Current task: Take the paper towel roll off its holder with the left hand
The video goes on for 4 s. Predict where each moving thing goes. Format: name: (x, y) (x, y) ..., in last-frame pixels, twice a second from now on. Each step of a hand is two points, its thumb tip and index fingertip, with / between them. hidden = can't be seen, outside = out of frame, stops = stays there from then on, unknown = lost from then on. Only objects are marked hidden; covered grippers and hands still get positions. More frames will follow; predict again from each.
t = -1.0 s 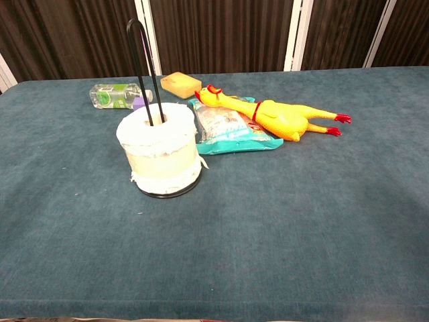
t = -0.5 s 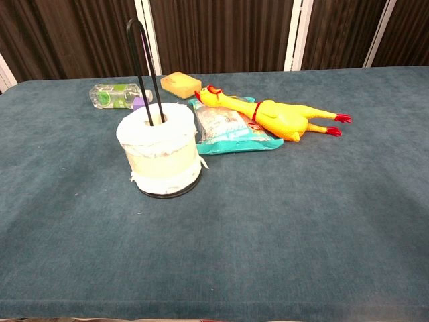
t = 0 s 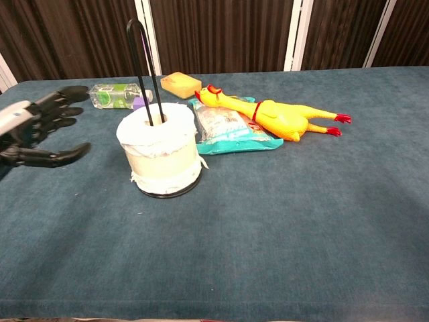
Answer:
white paper towel roll: (161, 148) (164, 147) (163, 129) (131, 62) (66, 4) (42, 54) (78, 144) (71, 148) (72, 148)
black wire towel holder: (160, 135) (162, 134) (165, 131) (165, 128) stops
left robot hand: (89, 145)/(87, 89) (144, 150)/(135, 102) (157, 126)/(145, 85) (148, 99)/(137, 62) outside outside (76, 147)/(70, 104) (64, 148)/(58, 91) outside

